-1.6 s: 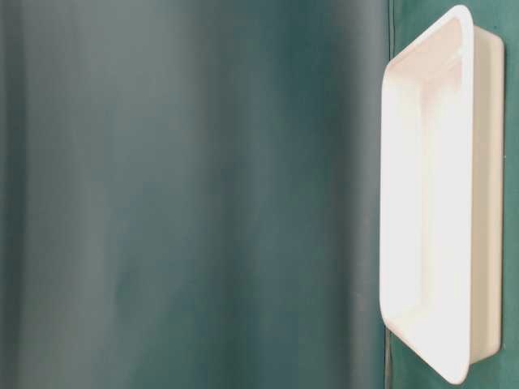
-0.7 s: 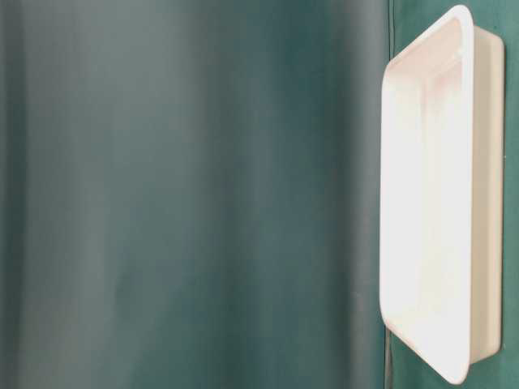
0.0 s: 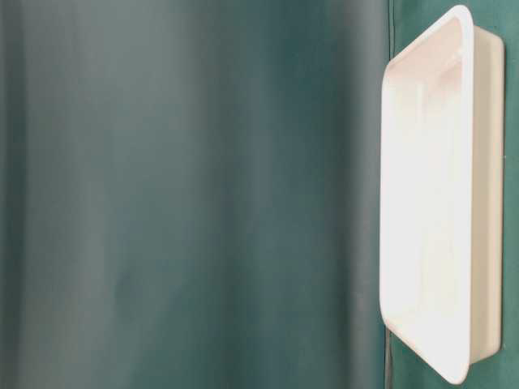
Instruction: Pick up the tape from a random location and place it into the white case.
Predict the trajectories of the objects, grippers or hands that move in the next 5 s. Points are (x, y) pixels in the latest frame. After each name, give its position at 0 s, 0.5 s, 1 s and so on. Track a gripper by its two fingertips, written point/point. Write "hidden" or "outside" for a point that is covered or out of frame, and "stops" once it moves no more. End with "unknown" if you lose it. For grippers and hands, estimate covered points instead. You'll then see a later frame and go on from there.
left gripper: outside outside outside (132, 284)/(118, 283) (131, 185)/(85, 213) (200, 167)/(158, 172) (308, 183)/(280, 164) (352, 187)/(331, 160) (390, 190)/(359, 165) (466, 196)/(415, 177) outside

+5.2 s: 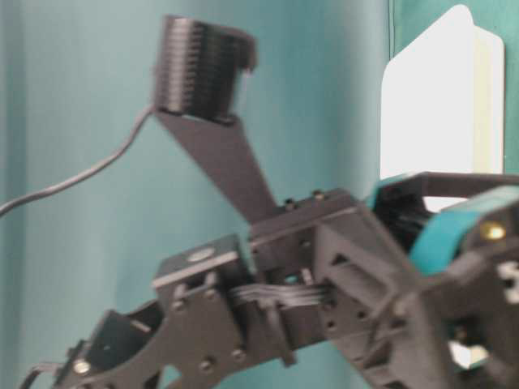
red tape roll: hidden hidden hidden hidden hidden hidden (354, 197) (165, 206) (83, 221) stops
left gripper: outside outside outside outside outside outside (384, 198)/(362, 188) (215, 206)/(192, 195) (145, 215)/(124, 206) stops

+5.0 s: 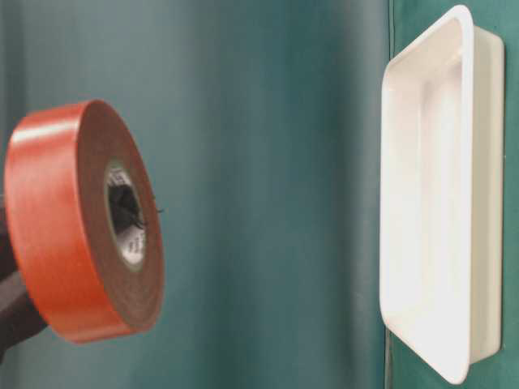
red tape roll: (84, 221) (90, 215) (158, 180) (188, 183) (215, 185) (230, 181) (234, 176) (241, 177) (283, 184) (325, 191) (370, 197)
left gripper: (146, 215)/(126, 205) (148, 211)/(130, 202) (187, 187)/(172, 184) (205, 189)/(195, 192) (222, 191)/(218, 199) (238, 186)/(233, 198) (241, 180)/(236, 194) (249, 181)/(244, 195) (291, 188)/(285, 199) (334, 195)/(327, 203) (379, 201)/(371, 208)

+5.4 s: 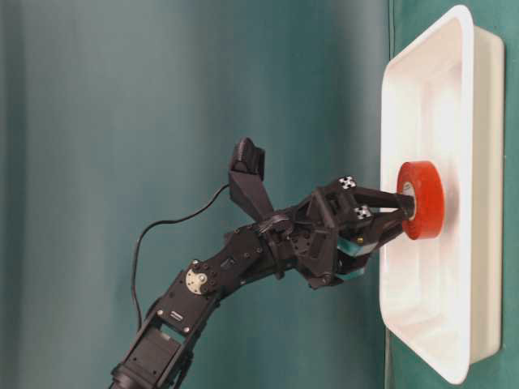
red tape roll: (421, 200) (429, 202) (437, 203) stops
left gripper: (429, 205)/(416, 213) (432, 204)/(416, 221) (435, 204)/(417, 228) (403, 197)/(387, 226) (346, 187)/(337, 216) (320, 200)/(310, 217) (315, 225)/(299, 225) (244, 327)/(233, 349) outside outside outside

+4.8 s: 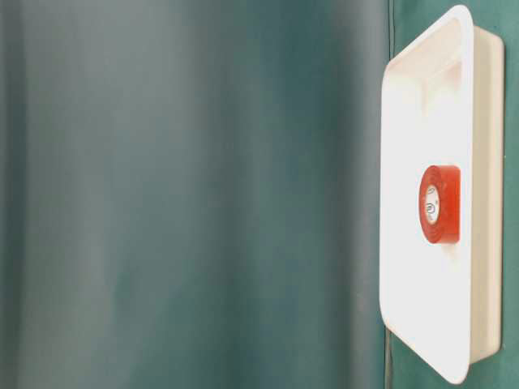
right gripper: outside (228, 36)/(236, 2) (228, 145)/(235, 126) outside outside outside outside outside outside outside outside

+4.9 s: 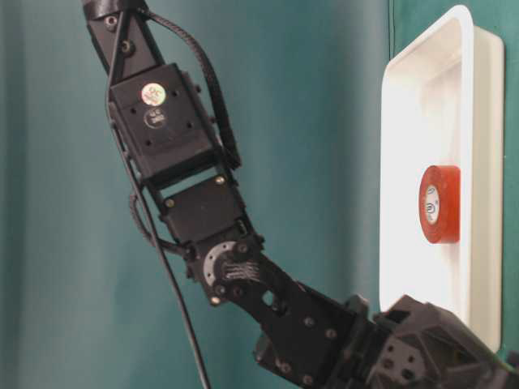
blue tape roll: hidden hidden hidden hidden (504, 387) (425, 387) (334, 387) (269, 387) (252, 387) (249, 387) (256, 385)

